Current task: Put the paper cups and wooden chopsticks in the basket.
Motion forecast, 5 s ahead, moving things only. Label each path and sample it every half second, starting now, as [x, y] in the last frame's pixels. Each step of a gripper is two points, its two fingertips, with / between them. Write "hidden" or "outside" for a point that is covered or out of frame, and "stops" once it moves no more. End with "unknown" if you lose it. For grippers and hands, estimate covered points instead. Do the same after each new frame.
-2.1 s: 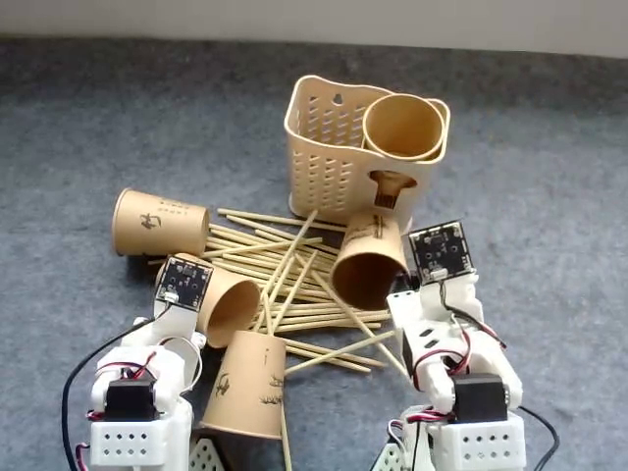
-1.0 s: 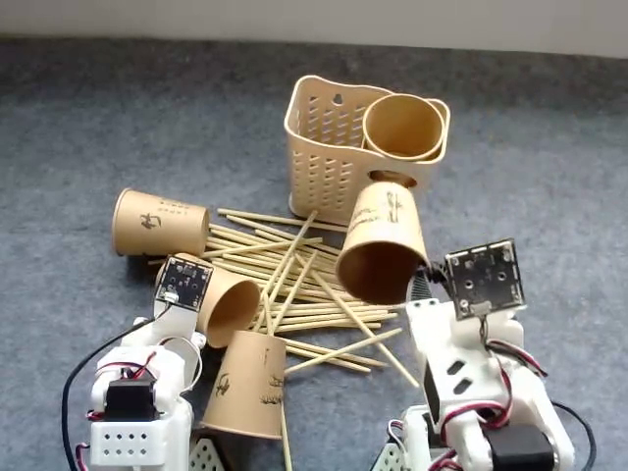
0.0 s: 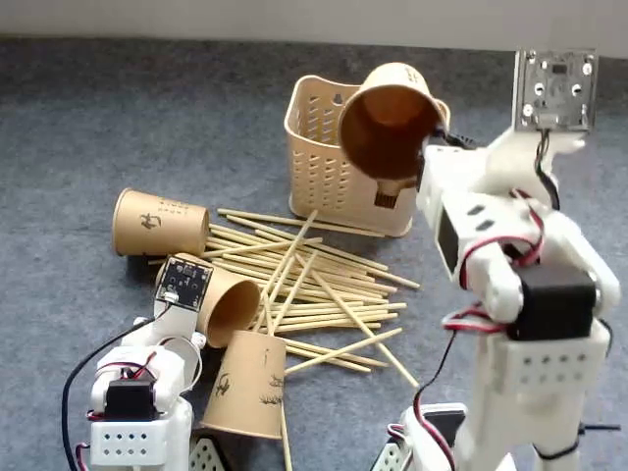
brown paper cup: [394, 123] [409, 121] [408, 123] [403, 130] stops
left gripper: [169, 320]/[177, 322] [169, 320]/[177, 322] [169, 320]/[177, 322] [169, 320]/[177, 322] [169, 320]/[177, 322] [169, 320]/[177, 322] [169, 320]/[177, 322] [169, 320]/[177, 322] [169, 320]/[177, 322] [169, 320]/[177, 322] [144, 302]/[154, 304]
right gripper: [435, 134]/[444, 132] [440, 136]/[450, 136] [439, 132]/[449, 133] [430, 135]/[442, 136] [432, 139]/[457, 141] [432, 168]/[467, 171] [432, 200]/[467, 204] [427, 235]/[452, 236] [435, 231]/[458, 231] [440, 252]/[462, 254] [422, 288]/[445, 293]

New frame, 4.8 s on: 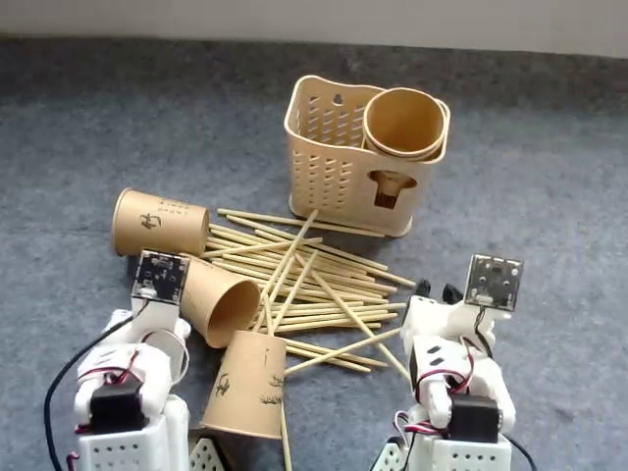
brown paper cup: [210, 298] [210, 298] [210, 298] [213, 295] [217, 291] [221, 286] [220, 273] [220, 252] [251, 217] [285, 186] [331, 166]
left gripper: [151, 309]/[160, 311] [133, 292]/[144, 294] [158, 282]/[183, 292] [168, 278]/[191, 288] [175, 276]/[191, 283] [182, 273]/[191, 278] [180, 262]/[187, 265] [175, 241]/[182, 243] [202, 201]/[210, 203] [233, 171]/[242, 174] [276, 156]/[285, 159]
right gripper: [425, 280]/[448, 285] [417, 300]/[440, 305] [417, 300]/[434, 304] [417, 301]/[432, 303] stops

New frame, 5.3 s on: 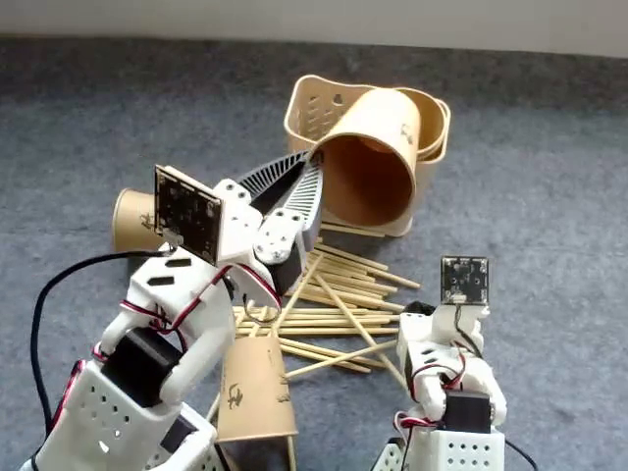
brown paper cup: [367, 159] [387, 143] [406, 134] [417, 123] [405, 117] [394, 110] [422, 118] [424, 117] [416, 119] [404, 127] [404, 127]
left gripper: [310, 151]/[319, 155] [336, 131]/[345, 134] [357, 122]/[365, 125] [372, 122]/[393, 128] [351, 110]/[370, 114] [325, 102]/[343, 106] [351, 109]/[373, 113] [365, 112]/[390, 118] [353, 104]/[381, 110] [296, 108]/[326, 114] [216, 148]/[248, 156]

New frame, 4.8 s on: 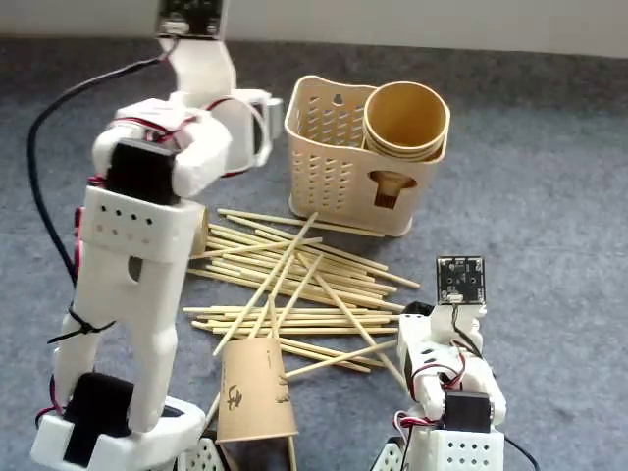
brown paper cup: [160, 225] [160, 225] [160, 225] [160, 225] [161, 225] [176, 222] [209, 203] [208, 180] [233, 175] [259, 165] [280, 134]
left gripper: [240, 130]/[271, 136] [179, 176]/[213, 185] [116, 216]/[153, 229] [100, 234]/[136, 250] [108, 239]/[138, 257] [139, 244]/[163, 259] [168, 229]/[177, 236] [179, 214]/[186, 220] [202, 211]/[209, 217] [226, 203]/[233, 209] [254, 179]/[261, 185]

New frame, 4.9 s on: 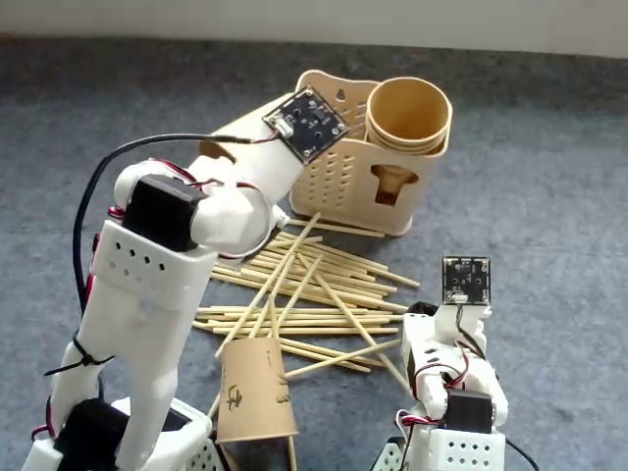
brown paper cup: [265, 140] [342, 110] [333, 116] [327, 115] [326, 107] [326, 106] [324, 103] [313, 90] [305, 72] [325, 73] [371, 102]
left gripper: [240, 186]/[247, 192] [307, 151]/[314, 157] [321, 157]/[328, 163] [324, 153]/[332, 158] [311, 137]/[319, 142] [303, 135]/[311, 140] [312, 137]/[320, 142] [300, 121]/[308, 126] [289, 104]/[297, 109] [307, 108]/[315, 113] [351, 129]/[360, 135]

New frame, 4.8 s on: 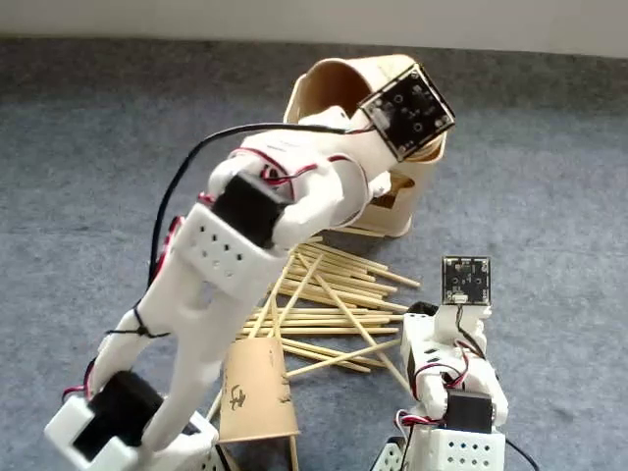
brown paper cup: [359, 98] [390, 107] [403, 113] [404, 116] stops
brown paper cup: [257, 391] [257, 391] [257, 391] [257, 391] [257, 391] [257, 391] [256, 377] [207, 355] [147, 344] [124, 339] [117, 342]
wooden chopstick: [286, 386] [286, 386] [286, 386] [286, 386] [286, 386] [286, 386] [290, 385] [266, 385] [231, 385] [217, 386] [217, 386]
wooden chopstick: [268, 285] [268, 285] hidden hidden hidden [268, 285] [267, 283] [233, 269] [192, 254] [176, 247] [176, 247]
wooden chopstick: [270, 334] [270, 334] [270, 334] [270, 334] [270, 334] [270, 334] [269, 326] [257, 312] [242, 303] [237, 299] [237, 299]
wooden chopstick: [249, 340] [249, 340] [249, 340] [249, 340] [249, 340] [249, 340] [246, 334] [220, 319] [193, 309] [182, 305] [180, 306]
left gripper: [342, 131]/[350, 135] [363, 128]/[373, 135] [352, 164]/[367, 177] [322, 225]/[339, 247] [291, 284]/[310, 316] [259, 332]/[269, 377] [228, 331]/[243, 370] [177, 313]/[200, 341] [119, 302]/[148, 322] [75, 325]/[106, 346] [67, 355]/[95, 374]

